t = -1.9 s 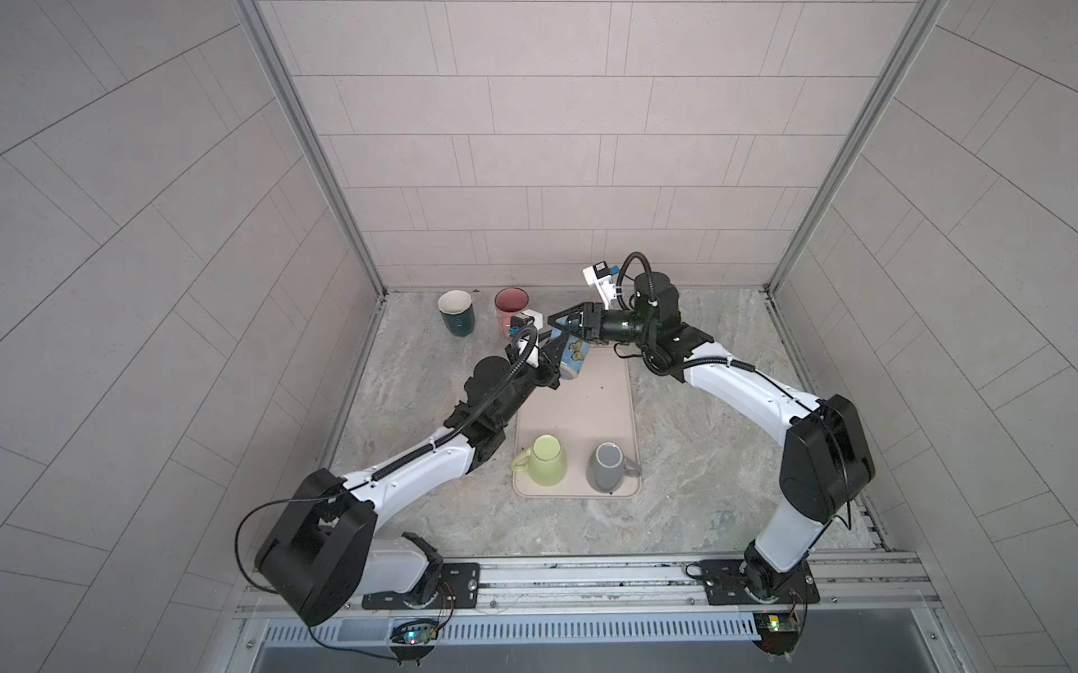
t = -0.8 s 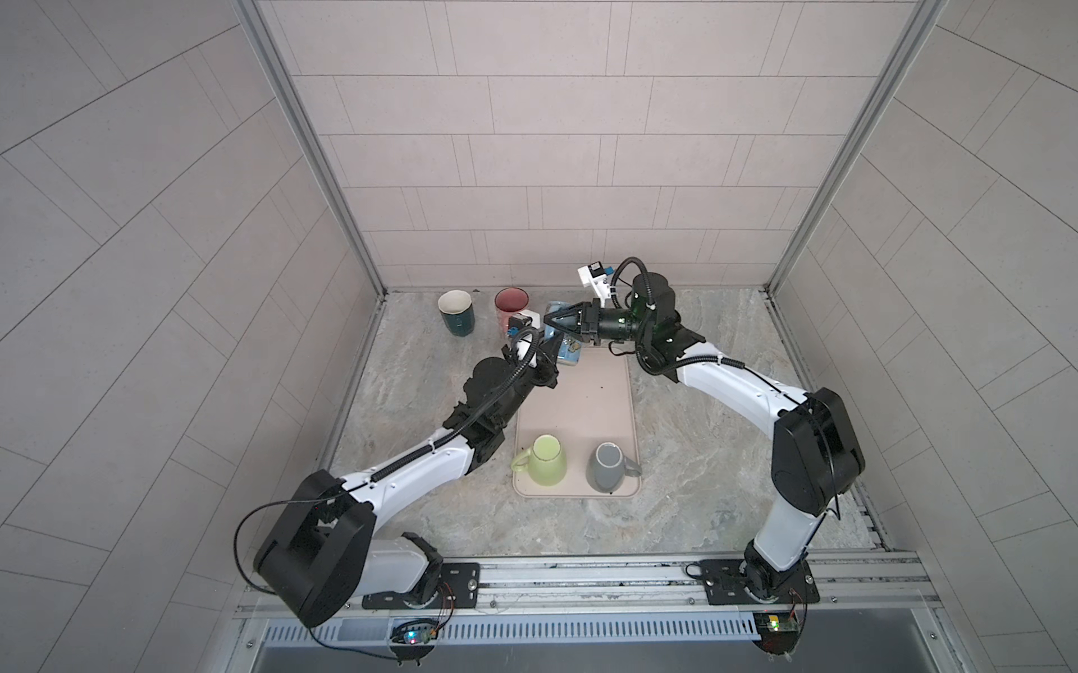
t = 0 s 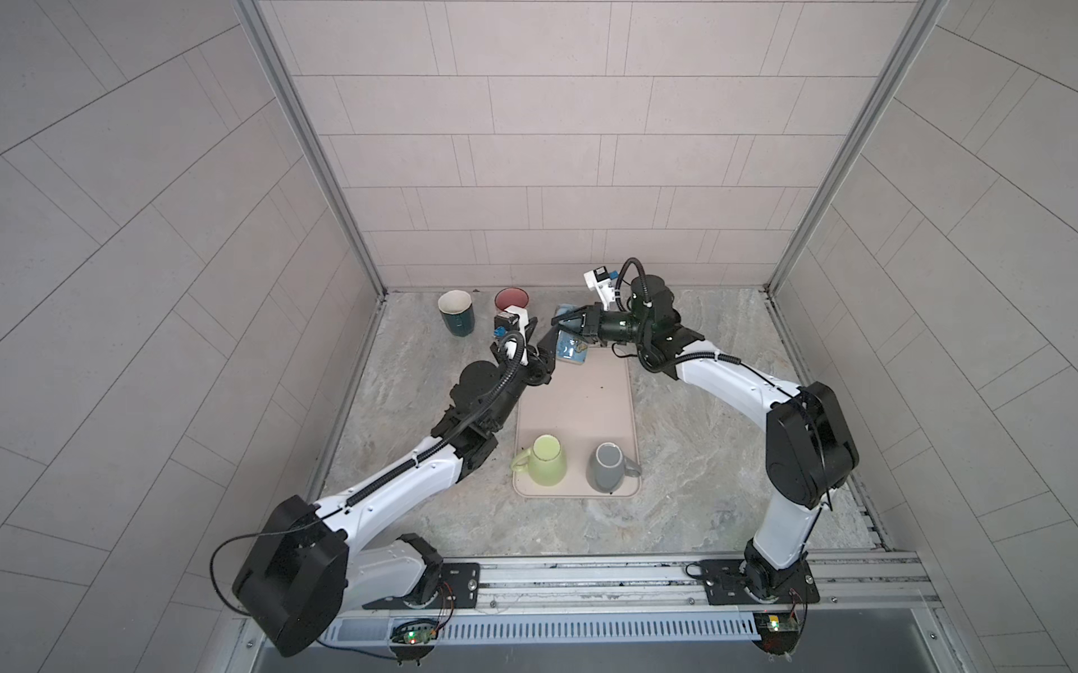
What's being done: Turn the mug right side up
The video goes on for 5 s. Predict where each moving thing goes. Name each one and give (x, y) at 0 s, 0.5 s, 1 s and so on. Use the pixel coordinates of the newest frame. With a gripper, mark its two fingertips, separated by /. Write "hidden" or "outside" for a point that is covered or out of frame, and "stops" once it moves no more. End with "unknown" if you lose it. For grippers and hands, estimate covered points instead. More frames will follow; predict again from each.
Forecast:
blue mug with yellow interior: (569, 335) (568, 332) (562, 319) (561, 310) (564, 311) (564, 313) stops
left gripper: (558, 328)/(539, 321) (540, 319)/(519, 317) (518, 318)/(505, 319) (514, 318)/(504, 320) (514, 318)/(504, 320) (515, 319)/(505, 321) (518, 321)/(508, 321) (519, 321)/(509, 321) (514, 321)/(505, 322) (494, 318)/(490, 331) (494, 404)/(475, 424)
right gripper: (551, 320)/(556, 326) (548, 324)/(553, 330) (542, 319)/(548, 326) (541, 311)/(547, 320) (544, 317)/(550, 325) (543, 319)/(549, 328) (542, 325)/(552, 329) (545, 333)/(557, 331) (551, 336)/(564, 330) (563, 328)/(576, 321) (596, 355)/(608, 350)

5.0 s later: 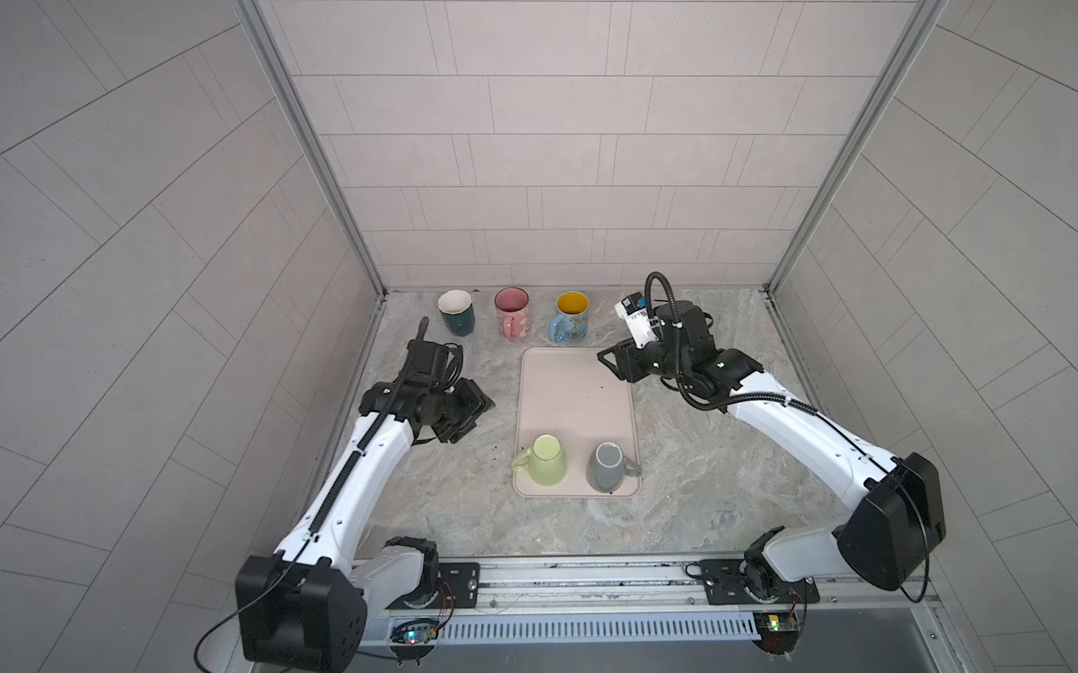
light green mug: (544, 459) (544, 459) (544, 459) (544, 459) (544, 459) (547, 463) (549, 466) (551, 452) (550, 409) (531, 378) (528, 356)
left gripper: (494, 404)/(475, 424) (504, 422)/(494, 449) (512, 436)/(504, 466) (522, 447)/(512, 474) (526, 448)/(519, 469) (529, 449)/(524, 466) (532, 450)/(529, 462) (537, 435)/(534, 442) (541, 389)/(537, 395) (535, 354)/(532, 359) (545, 341)/(543, 347)
right gripper: (596, 355)/(608, 350) (603, 367)/(617, 362) (603, 367)/(616, 362) (602, 370)/(615, 365) (601, 372)/(615, 365) (602, 372)/(615, 366) (603, 373)/(615, 366) (603, 374)/(615, 367) (604, 373)/(616, 366) (598, 356)/(608, 350) (587, 331)/(596, 327)

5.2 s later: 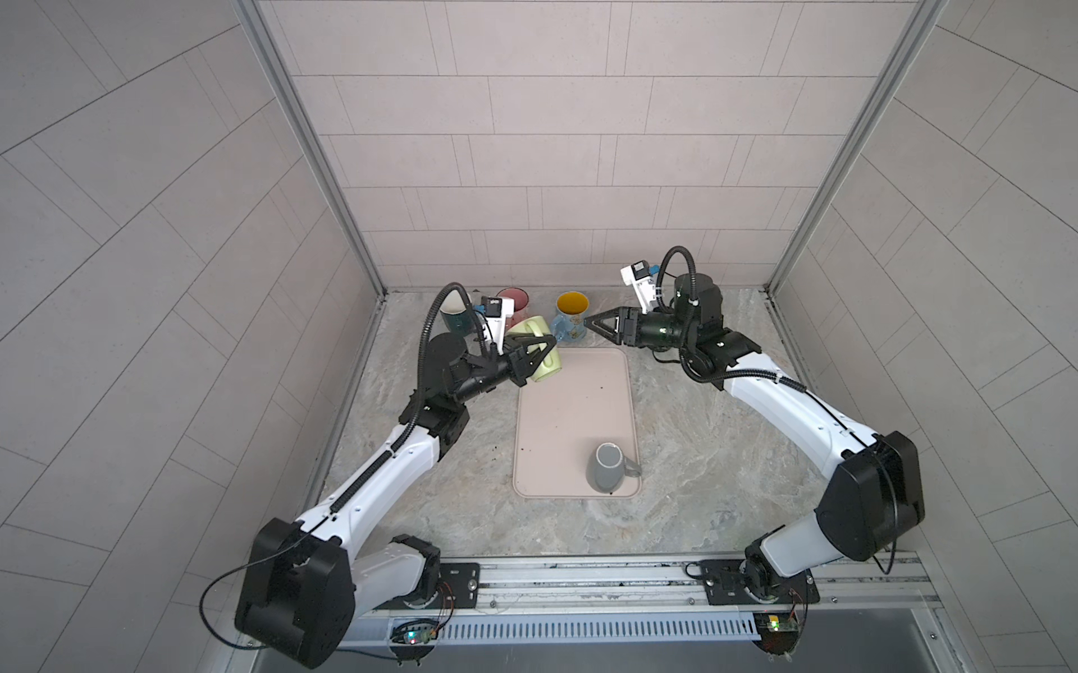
light green mug: (534, 347) (548, 359) (547, 357) (547, 358) (547, 362) (549, 361) (556, 358) (580, 360) (623, 363) (672, 365) (677, 368)
left gripper: (554, 338)/(552, 345) (571, 356)/(571, 361) (571, 355)/(571, 360) (571, 356)/(571, 361) (571, 360)/(571, 365) (568, 359)/(570, 368) (562, 361)/(572, 371) (549, 353)/(565, 365) (545, 348)/(561, 361) stops
right gripper: (583, 321)/(591, 318) (576, 313)/(581, 309) (558, 332)/(563, 327) (549, 345)/(554, 340) (546, 350)/(551, 345) (544, 350)/(549, 345) (544, 349)/(549, 344) (563, 352)/(569, 347) (603, 359)/(615, 352) (647, 367)/(665, 357) (648, 366)/(669, 359)

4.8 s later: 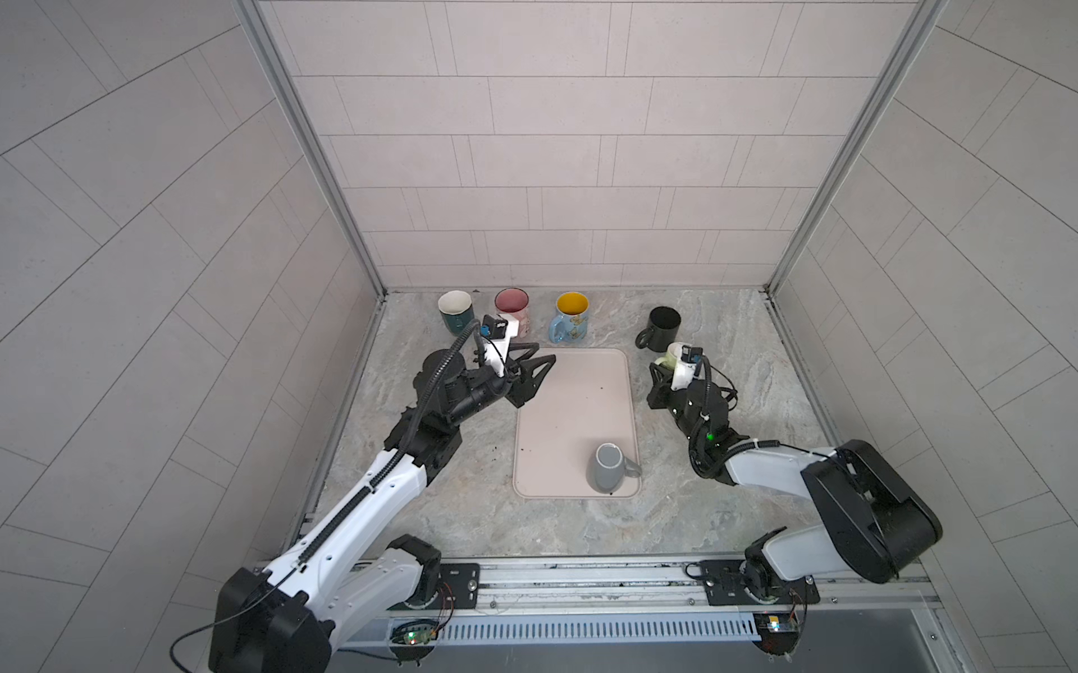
left gripper: (539, 345)/(558, 357) (537, 345)/(556, 357) (536, 347)/(554, 357) (536, 347)/(554, 357) (534, 347)/(552, 359) (532, 349)/(550, 361) (528, 349)/(546, 360) (520, 348)/(539, 354) (519, 348)/(533, 351) (512, 347)/(524, 350) (510, 347)/(520, 350)
right gripper: (650, 365)/(670, 358) (645, 367)/(667, 362) (642, 370)/(664, 365) (638, 372)/(662, 367) (631, 374)/(664, 367) (628, 374)/(664, 368) (634, 368)/(671, 362) (662, 361)/(692, 356) (647, 420)/(658, 399) (656, 473)/(641, 449) (647, 483)/(627, 454)

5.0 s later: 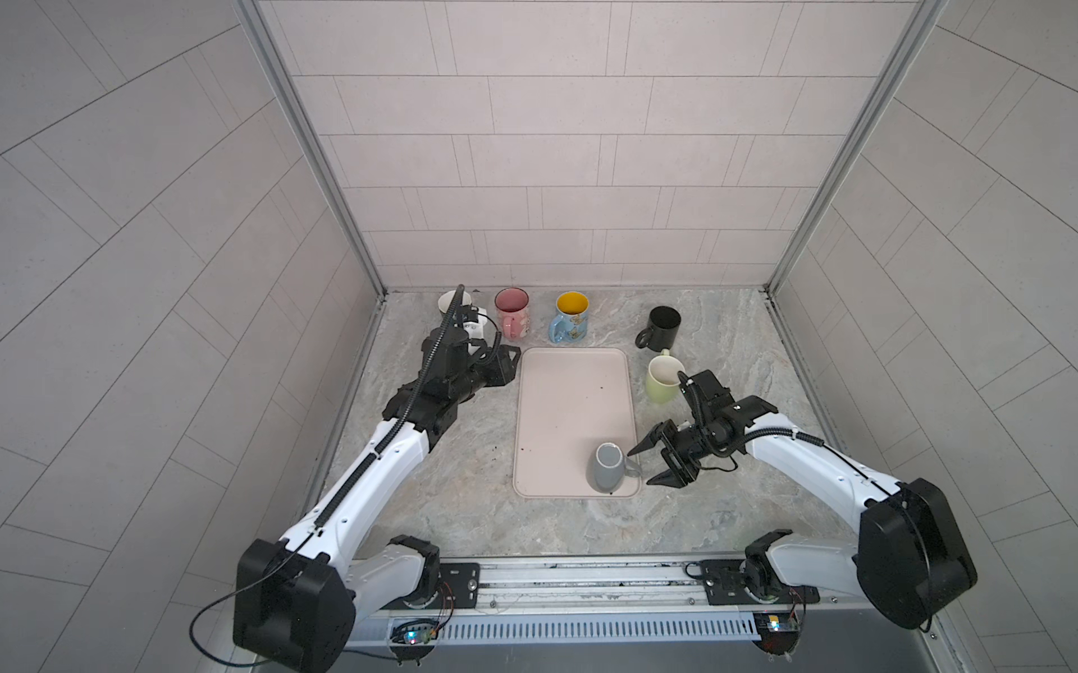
gray mug: (608, 466) (608, 466) (607, 466) (606, 467) (605, 468) (601, 470) (602, 470) (611, 448) (589, 422) (586, 409) (583, 401)
left gripper: (510, 347)/(520, 350) (504, 343)/(514, 346) (500, 341)/(510, 344) (498, 340)/(508, 343) (496, 338)/(506, 342) (495, 338)/(505, 342) (495, 338)/(505, 342) (497, 338)/(507, 342) (505, 328)/(511, 333) (527, 335)/(531, 341) (543, 346)/(547, 356)
right gripper: (647, 483)/(627, 454) (643, 484)/(627, 452) (637, 481)/(625, 451) (631, 477)/(623, 451) (624, 472)/(620, 451) (620, 467)/(618, 454) (617, 459)/(616, 452) (605, 422)/(601, 417) (568, 403)/(566, 398) (562, 407)/(563, 402) (559, 408)/(561, 403)

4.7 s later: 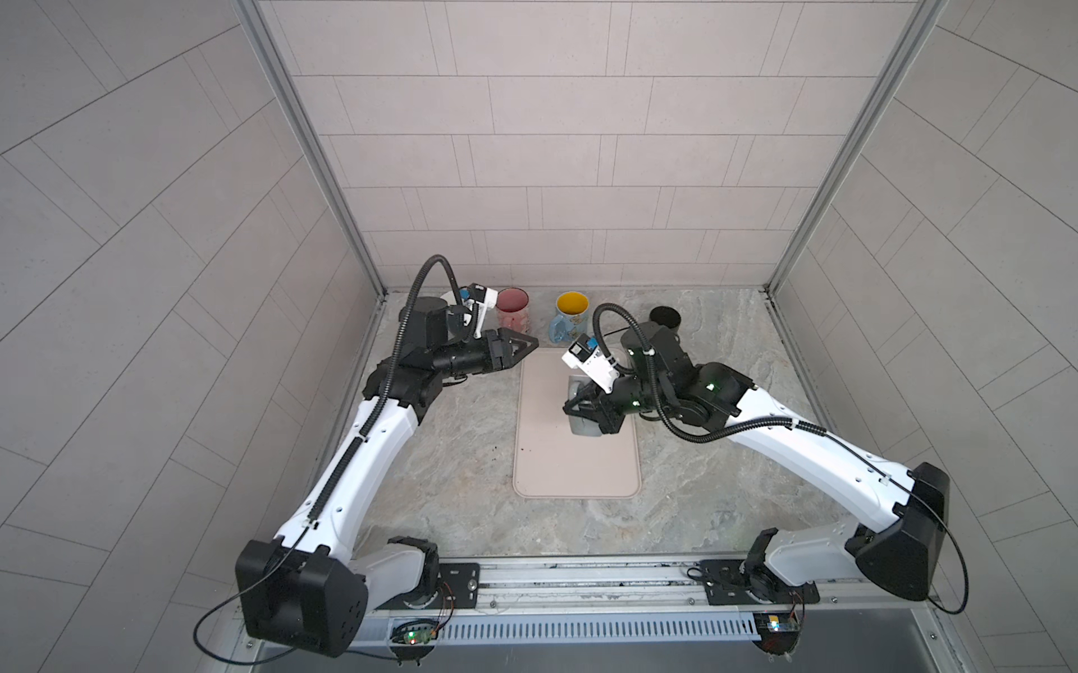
left gripper: (536, 338)/(539, 345) (547, 350)/(551, 361) (558, 363)/(561, 378) (563, 379)/(563, 390) (568, 377)/(565, 389) (568, 380)/(565, 391) (570, 389)/(567, 400) (572, 397)/(569, 410) stops
right gripper: (563, 411)/(564, 405) (557, 407)/(559, 402) (552, 404)/(554, 398) (551, 402)/(553, 397) (549, 403)/(551, 398) (549, 410)/(551, 405) (551, 419)/(553, 414) (554, 428)/(556, 423) (556, 433)/(558, 427) (557, 434)/(561, 425) (556, 432)/(563, 418)

